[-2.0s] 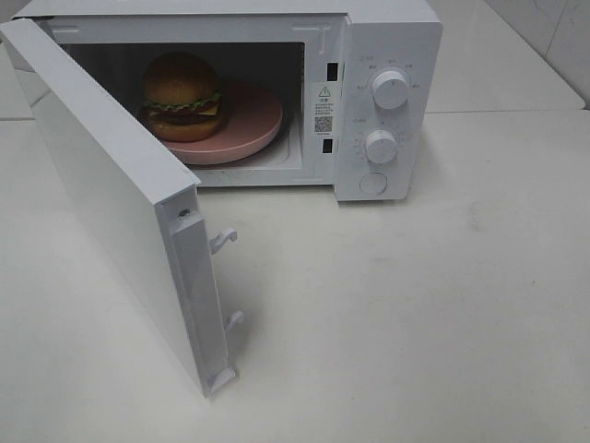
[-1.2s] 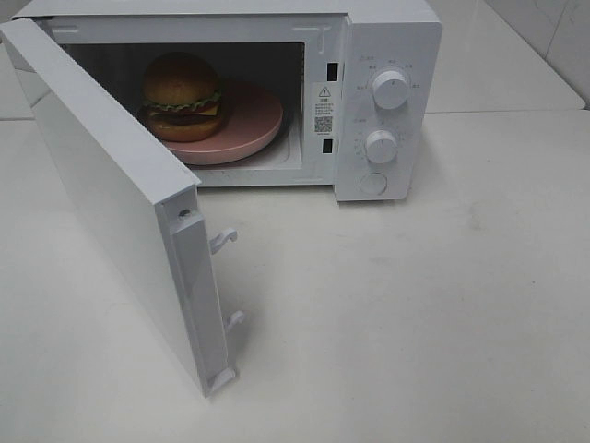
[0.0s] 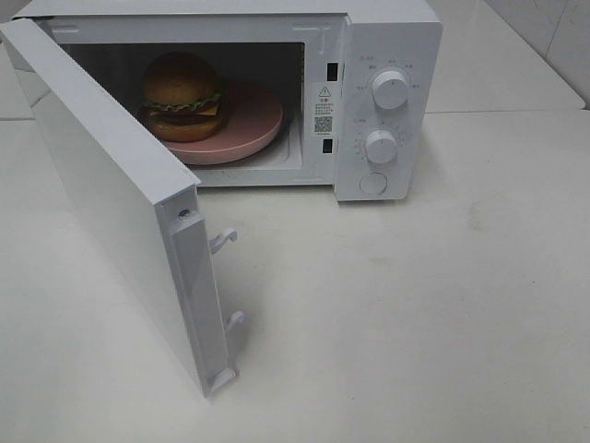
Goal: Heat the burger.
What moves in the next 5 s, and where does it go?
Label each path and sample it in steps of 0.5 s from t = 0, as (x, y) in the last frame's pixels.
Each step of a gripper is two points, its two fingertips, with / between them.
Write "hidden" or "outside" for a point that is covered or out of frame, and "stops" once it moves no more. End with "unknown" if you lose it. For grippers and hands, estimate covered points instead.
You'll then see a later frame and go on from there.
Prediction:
white microwave door: (117, 197) (117, 197) (117, 197) (117, 197) (117, 197) (117, 197) (117, 197) (117, 197) (157, 163) (183, 134) (184, 121)
left gripper: outside outside outside outside outside outside outside (39, 131)/(44, 139) (110, 121)/(116, 127) (176, 109)/(183, 113) (229, 96)/(237, 98)

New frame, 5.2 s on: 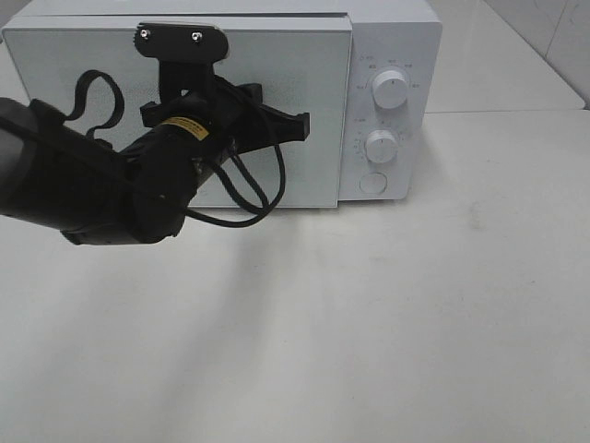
left gripper: (251, 90)/(259, 92) (273, 95)/(281, 98) (261, 106)/(269, 110) (326, 199)/(330, 208) (245, 243)/(241, 254) outside outside outside outside outside outside

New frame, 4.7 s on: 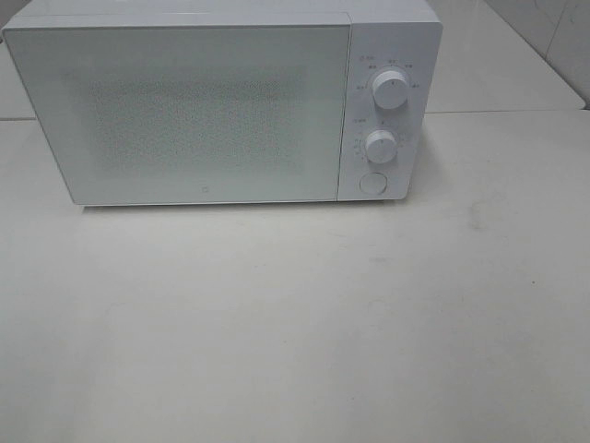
right gripper: outside outside outside outside outside outside outside (579, 99)/(587, 90) (548, 100)/(580, 90) (495, 101)/(568, 90) (451, 126)/(529, 116)

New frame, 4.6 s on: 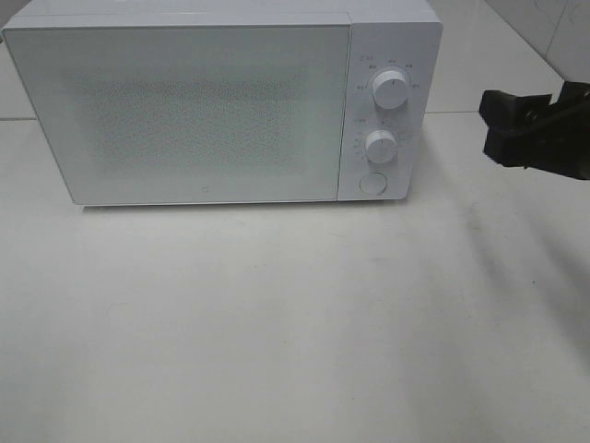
right gripper: (485, 102)/(565, 90) (443, 132)/(520, 122) (401, 162)/(476, 155) (380, 151)/(448, 147) (355, 158)/(422, 154) (347, 151)/(412, 149) (347, 143)/(410, 142) (352, 141)/(410, 140) (360, 141)/(402, 140) (365, 140)/(397, 142) (367, 137)/(394, 149)

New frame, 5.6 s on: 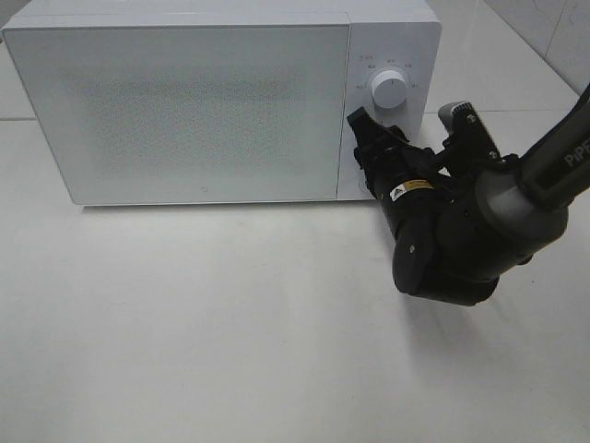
right gripper: (373, 132)/(388, 158) (381, 131)/(380, 161) (385, 131)/(373, 161) (387, 131)/(372, 161) (386, 131)/(372, 161) (373, 120)/(366, 169) (355, 129)/(368, 183) (341, 180)/(373, 208) (368, 228)/(391, 230) (436, 255)/(452, 251) (490, 276)/(501, 267)

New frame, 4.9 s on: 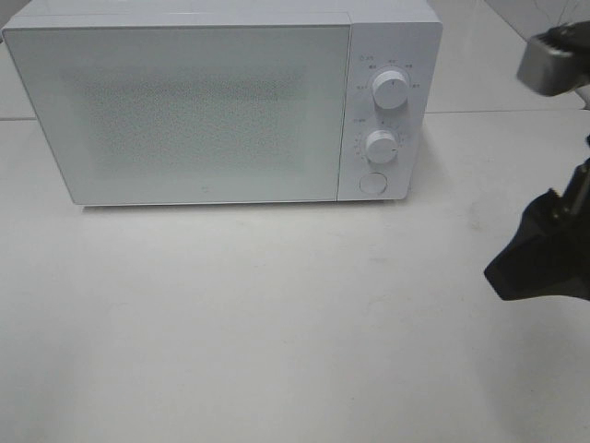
right gripper: (490, 276)/(501, 267) outside outside outside outside outside outside (542, 105)/(549, 92) (530, 83)/(539, 69) (470, 116)/(527, 106) (405, 173)/(481, 165)

